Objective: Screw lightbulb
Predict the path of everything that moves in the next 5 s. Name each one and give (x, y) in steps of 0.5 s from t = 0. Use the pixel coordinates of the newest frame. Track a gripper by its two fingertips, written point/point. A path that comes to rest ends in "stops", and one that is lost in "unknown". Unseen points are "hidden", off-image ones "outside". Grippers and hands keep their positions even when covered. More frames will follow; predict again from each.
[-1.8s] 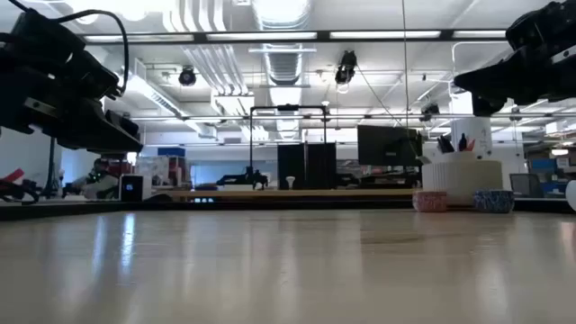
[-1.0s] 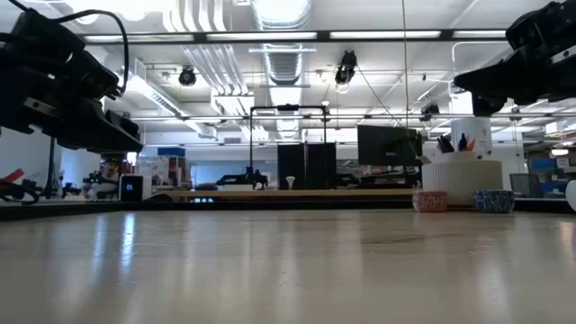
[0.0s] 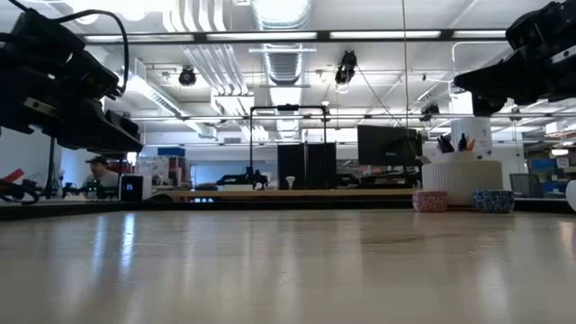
white light bulb: (573, 195) (573, 195) (573, 195) (573, 195) (567, 196) (551, 198) (547, 198) (538, 197) (471, 163) (413, 128) (393, 89)
robot's right gripper: (455, 82)/(455, 82) (453, 74)/(453, 74) (453, 106)/(456, 115) (531, 163)/(557, 162) outside outside (564, 229)/outside outside (516, 203)/(529, 201) (383, 135)/(391, 144) (370, 88)/(371, 102)

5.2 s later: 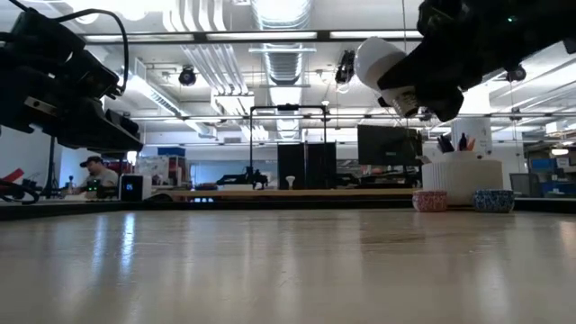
white light bulb: (385, 74) (412, 45) (416, 56) (383, 36) (351, 21) (322, 12) (285, 7) (253, 4) (246, 6) (240, 7) (246, 5)
robot's left gripper: (137, 149)/(137, 149) (137, 149)/(137, 149) (137, 149)/(137, 149) (137, 149)/(137, 149) (160, 67)/(160, 67) outside (17, 37)/(17, 37) outside outside outside outside
robot's right gripper: (381, 83)/(381, 97) (405, 53)/(403, 70) (407, 63)/(404, 75) (367, 53)/(368, 62) (337, 34)/(340, 43) (306, 25)/(312, 34) (277, 5)/(284, 18) outside/(237, 10) outside/(227, 9) outside/(225, 13) outside/(222, 2)

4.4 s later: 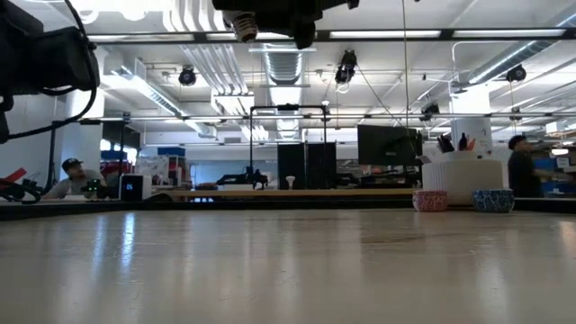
white light bulb: (239, 7) (244, 6) (250, 4) (255, 3) (260, 3) (275, 3) (329, 3) (372, 7) (419, 9) (437, 8) (436, 8)
black gooseneck desk lamp: hidden hidden hidden hidden hidden hidden (44, 171) (185, 149) (268, 140) (258, 135) (229, 137)
robot's left gripper: outside outside outside outside outside outside outside (137, 99)/(147, 95) (253, 118)/(272, 109) (228, 126)/(253, 107) (218, 168)/(239, 148)
robot's right gripper: (220, 4)/(227, 17) outside/(222, 2) outside/(223, 4) outside outside outside outside outside/(350, 4) (406, 2)/(392, 24) outside/(400, 11) outside/(401, 18)

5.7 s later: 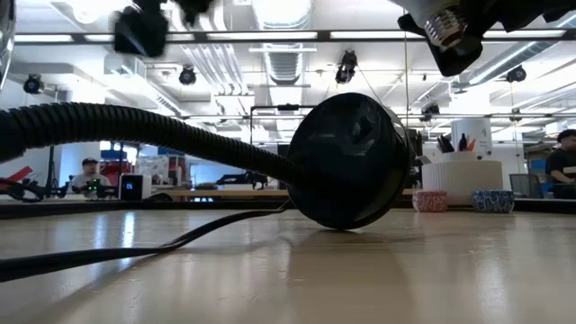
white light bulb: (434, 9) (404, 13) (385, 20) (386, 28) (387, 31) (388, 35) hidden hidden hidden hidden hidden
black gooseneck desk lamp: (216, 144) (216, 144) (216, 144) (214, 142) (193, 128) (191, 126) (205, 122) (220, 118) (231, 113) (238, 106) (239, 104)
robot's left gripper: (133, 48)/(130, 20) outside outside outside outside outside (24, 198)/outside outside (205, 5)/outside (204, 25)/outside outside
robot's right gripper: outside/(398, 20) (380, 18)/(375, 40) (375, 24)/(373, 49) (377, 34)/(376, 59) (376, 38)/(376, 62) (378, 43)/(378, 67) (378, 41)/(378, 64) outside outside outside outside

